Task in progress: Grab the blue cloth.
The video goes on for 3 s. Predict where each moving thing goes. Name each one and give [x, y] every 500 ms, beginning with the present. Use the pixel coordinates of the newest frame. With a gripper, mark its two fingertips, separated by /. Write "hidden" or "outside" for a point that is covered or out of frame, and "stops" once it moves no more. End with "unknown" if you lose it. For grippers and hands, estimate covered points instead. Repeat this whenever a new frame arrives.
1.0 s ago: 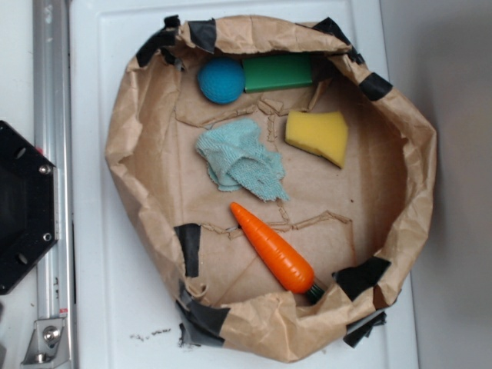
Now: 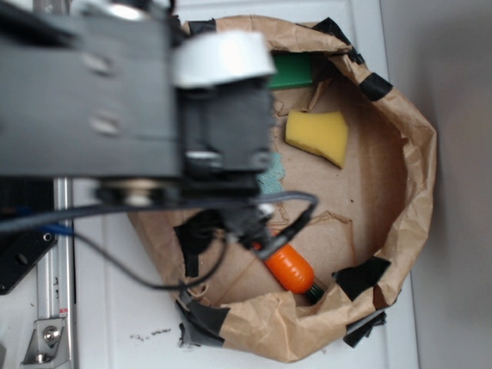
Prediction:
black robot gripper: [231, 115]/[232, 211] [235, 122]/[242, 205] [240, 129]/[251, 198] [246, 141]/[256, 197] [254, 155]/[258, 200] [261, 168]/[260, 203] [266, 177]/[261, 204]

